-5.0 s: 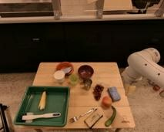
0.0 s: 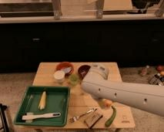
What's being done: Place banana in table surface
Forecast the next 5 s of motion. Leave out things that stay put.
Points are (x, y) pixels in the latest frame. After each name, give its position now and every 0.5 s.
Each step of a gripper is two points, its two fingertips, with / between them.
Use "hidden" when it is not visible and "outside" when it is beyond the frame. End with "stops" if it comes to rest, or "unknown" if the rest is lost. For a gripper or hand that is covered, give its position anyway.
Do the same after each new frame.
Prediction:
robot's right gripper: (104, 109)/(93, 90) (97, 111)/(87, 92) (93, 114)/(82, 94) (87, 114)/(77, 95) (83, 114)/(72, 95) (76, 113)/(66, 95) (71, 112)/(61, 94) (65, 110)/(55, 93) (61, 108)/(51, 91) (57, 105)/(48, 89) (55, 102)/(47, 86)

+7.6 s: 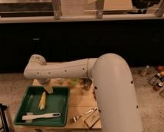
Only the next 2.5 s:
robot's right gripper: (51, 95)/(48, 79) (51, 95)/(42, 81) (50, 96)/(39, 84) (49, 98)/(36, 88) (49, 100)/(33, 93) (49, 102)/(33, 96)

